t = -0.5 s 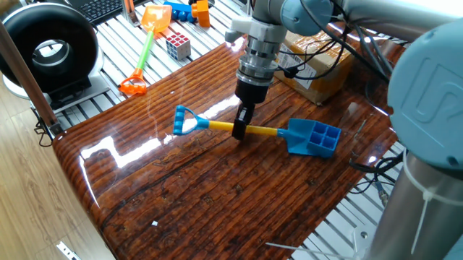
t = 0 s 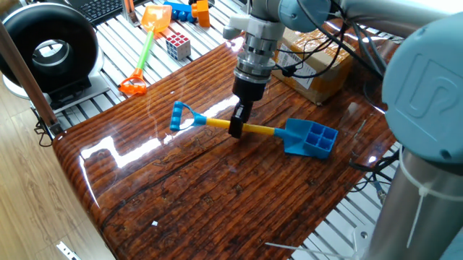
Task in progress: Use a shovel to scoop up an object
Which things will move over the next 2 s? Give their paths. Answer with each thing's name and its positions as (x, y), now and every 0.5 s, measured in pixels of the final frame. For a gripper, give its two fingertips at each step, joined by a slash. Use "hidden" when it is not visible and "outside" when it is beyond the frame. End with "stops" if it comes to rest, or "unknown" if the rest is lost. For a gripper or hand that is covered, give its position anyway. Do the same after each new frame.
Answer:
blue and yellow toy shovel: (260, 131) (260, 131) (260, 126) (260, 122) (260, 121)
blue building block: (320, 140) (320, 140) (315, 140) (310, 141) (309, 141)
gripper: (230, 137)/(230, 137) (228, 131)/(228, 131) (230, 124)/(230, 124) (233, 116)/(233, 115) (239, 111)/(239, 110)

